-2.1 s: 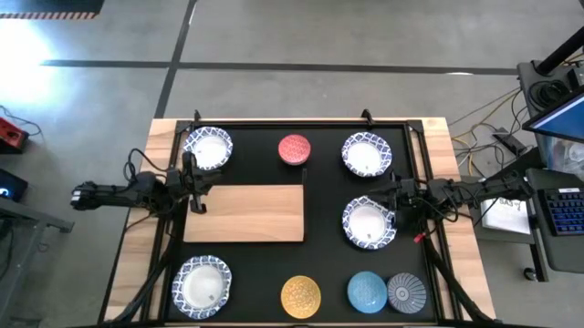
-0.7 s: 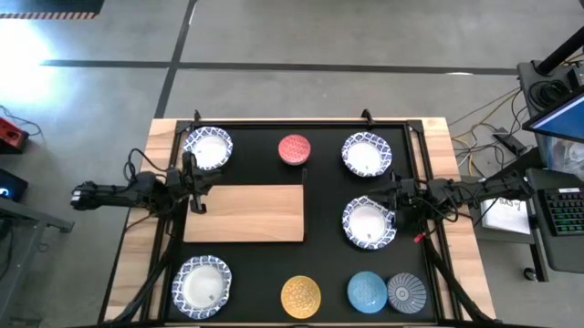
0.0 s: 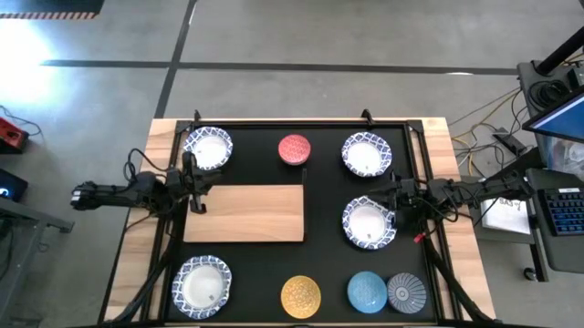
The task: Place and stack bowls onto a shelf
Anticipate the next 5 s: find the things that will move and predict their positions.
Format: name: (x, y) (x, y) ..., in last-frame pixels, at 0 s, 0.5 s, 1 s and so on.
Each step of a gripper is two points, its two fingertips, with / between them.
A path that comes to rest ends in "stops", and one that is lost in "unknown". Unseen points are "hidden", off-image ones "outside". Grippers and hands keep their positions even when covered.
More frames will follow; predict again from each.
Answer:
blue-rimmed white bowl: (208, 149) (208, 149) (208, 149) (208, 149) (208, 149) (208, 149) (207, 149) (208, 147) (219, 149) (229, 167) (224, 195)
left gripper: (222, 170)/(222, 176) (221, 165)/(221, 170) (214, 152)/(215, 157) (217, 153)/(219, 160) (220, 153)/(222, 164) (221, 154)/(224, 162) (223, 155)/(226, 160) (224, 155)/(227, 159) (228, 159)/(232, 162) (227, 178)/(231, 182) (217, 206)/(220, 210)

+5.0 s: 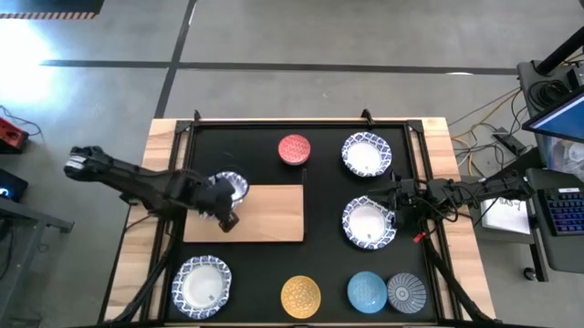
blue-rimmed white bowl: (224, 195) (211, 207) (203, 214) stops
left gripper: (217, 206)/(220, 210) (209, 220)/(212, 224) (212, 228)/(215, 232) (212, 226)/(224, 235) (221, 232)/(233, 243) (226, 254)/(236, 268) (217, 281)/(231, 293) (214, 294)/(226, 303) (217, 297)/(224, 303) (219, 298)/(222, 301) (222, 298)/(225, 301)

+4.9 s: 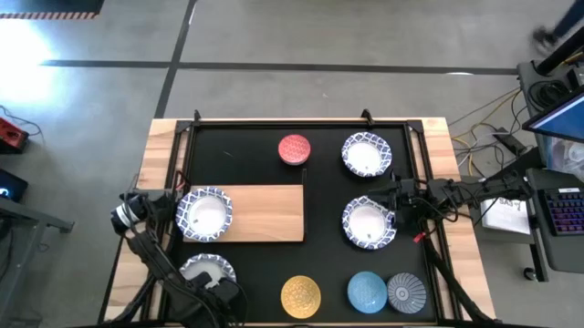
blue-rimmed white bowl: (206, 283) (210, 286) (211, 286) (212, 284) (214, 281) (224, 273) (229, 258) (222, 235) (210, 216) (202, 211) (202, 212)
left gripper: (221, 297)/(224, 301) (224, 300)/(228, 303) (225, 300)/(229, 303) (226, 298)/(230, 302) (228, 295)/(231, 299) (231, 291)/(235, 295) (233, 278)/(236, 282) (229, 255)/(232, 260) (220, 235)/(224, 239) (212, 228)/(218, 233) (212, 228)/(221, 236)

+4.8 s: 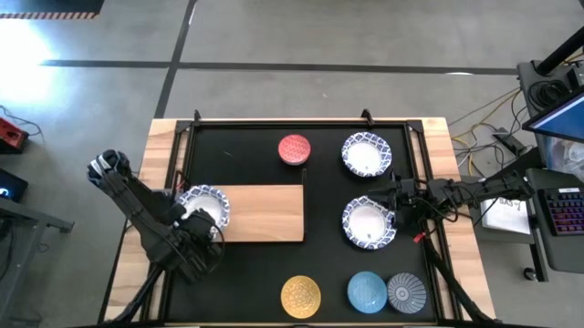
left gripper: (211, 228)/(218, 234) (215, 227)/(225, 239) (224, 224)/(233, 237) (234, 218)/(241, 230) (235, 211)/(244, 223) (235, 210)/(245, 222) (235, 210)/(245, 222) (235, 211)/(244, 223) (234, 211)/(242, 223) stops
right gripper: (367, 193)/(367, 197) (367, 193)/(367, 197) (367, 192)/(367, 198) (368, 189)/(368, 196) (373, 177)/(372, 182) (383, 157)/(381, 160) (391, 149)/(389, 153) (390, 148)/(387, 154) (387, 153)/(381, 161) (381, 157)/(377, 166) (375, 161)/(372, 172)

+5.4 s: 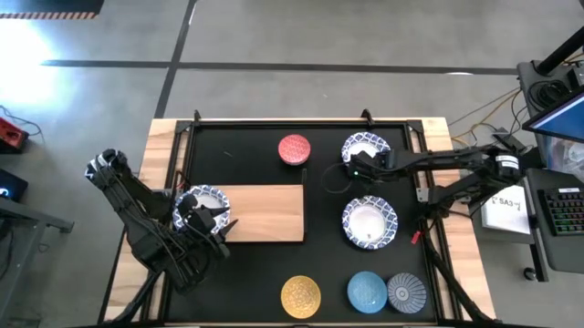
blue-rimmed white bowl: (367, 154) (367, 152) (365, 148) (350, 138) (318, 180) (314, 210) (312, 235) (310, 252) (306, 270) (302, 272) (300, 273)
left gripper: (230, 208)/(238, 220) (230, 208)/(238, 220) (230, 208)/(238, 220) (230, 208)/(238, 220) (231, 204)/(239, 217) (244, 222)/(248, 236) (257, 238)/(255, 253) (271, 254)/(263, 270) (274, 260)/(270, 277) (279, 267)/(276, 279) (279, 271)/(277, 277)
right gripper: (370, 164)/(368, 177) (370, 165)/(369, 173) (368, 163)/(367, 167) (357, 152)/(355, 156) (338, 184)/(335, 188) (332, 216)/(329, 220) (331, 238)/(328, 242) (330, 250)/(327, 255) (331, 261)/(328, 265) stops

